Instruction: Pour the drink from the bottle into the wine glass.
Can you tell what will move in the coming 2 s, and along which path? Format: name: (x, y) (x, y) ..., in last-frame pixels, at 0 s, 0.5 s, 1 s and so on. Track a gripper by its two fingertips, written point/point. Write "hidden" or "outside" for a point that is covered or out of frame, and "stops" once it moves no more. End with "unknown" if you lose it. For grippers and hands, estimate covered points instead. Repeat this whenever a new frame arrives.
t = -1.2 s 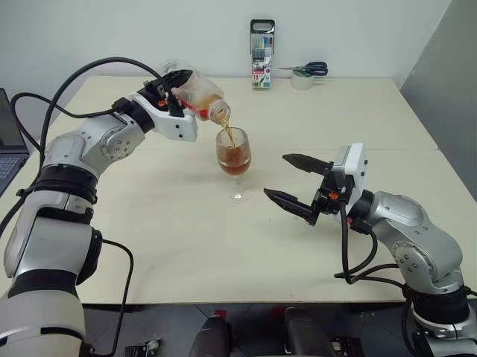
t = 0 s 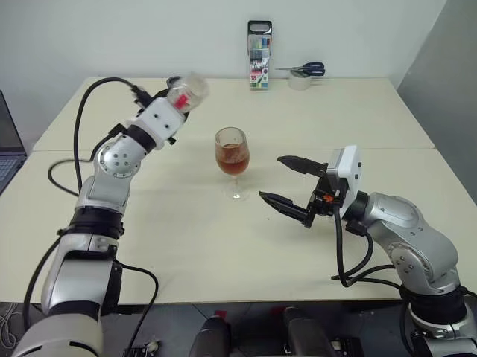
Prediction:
clear plastic drink bottle: (186, 95) (157, 128) (148, 162) (145, 169) (147, 168)
left gripper: (172, 88)/(191, 109) (144, 130)/(171, 137) (136, 163)/(164, 166) (128, 174)/(171, 178) (116, 190)/(167, 193)
right gripper: (259, 193)/(277, 158) (248, 200)/(264, 165) (238, 209)/(252, 172) (236, 212)/(250, 175) (257, 206)/(278, 179)

